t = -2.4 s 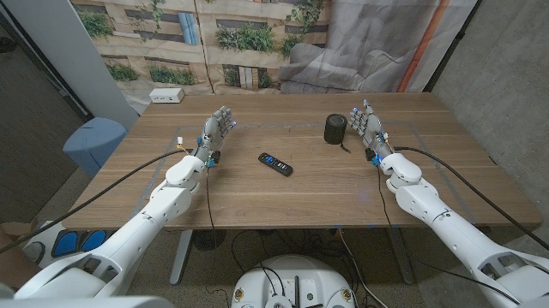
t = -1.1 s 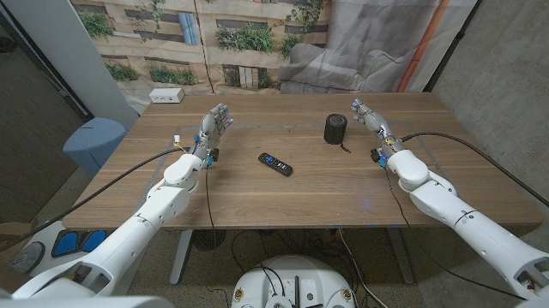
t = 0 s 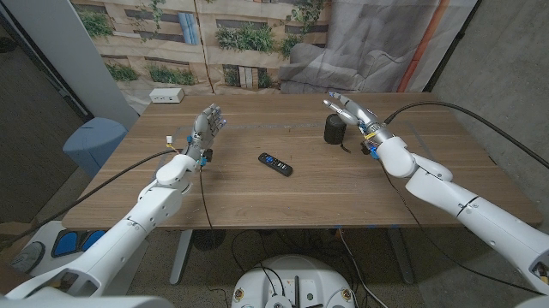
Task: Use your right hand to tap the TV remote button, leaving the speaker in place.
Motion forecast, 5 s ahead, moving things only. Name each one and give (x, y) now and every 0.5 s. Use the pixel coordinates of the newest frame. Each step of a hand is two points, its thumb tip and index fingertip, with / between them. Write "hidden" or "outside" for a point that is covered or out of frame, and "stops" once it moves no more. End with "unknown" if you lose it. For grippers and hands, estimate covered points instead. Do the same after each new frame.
right robot hand: (323, 101)/(329, 93) (305, 106)/(311, 94) (285, 112)/(291, 98) (271, 125)/(275, 108) (262, 134)/(266, 117) (258, 146)/(262, 128) (257, 153)/(258, 137) (256, 159)/(256, 142) (254, 164)/(255, 148) (254, 168)/(257, 153) (255, 170)/(258, 156)

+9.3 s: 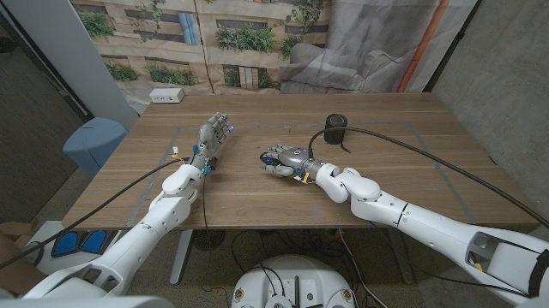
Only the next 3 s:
right robot hand: (262, 166)/(264, 154) (260, 160)/(263, 150) (259, 151)/(262, 143) (261, 138)/(265, 130) (273, 120)/(276, 112) (287, 103)/(288, 98) (298, 93)/(299, 89)

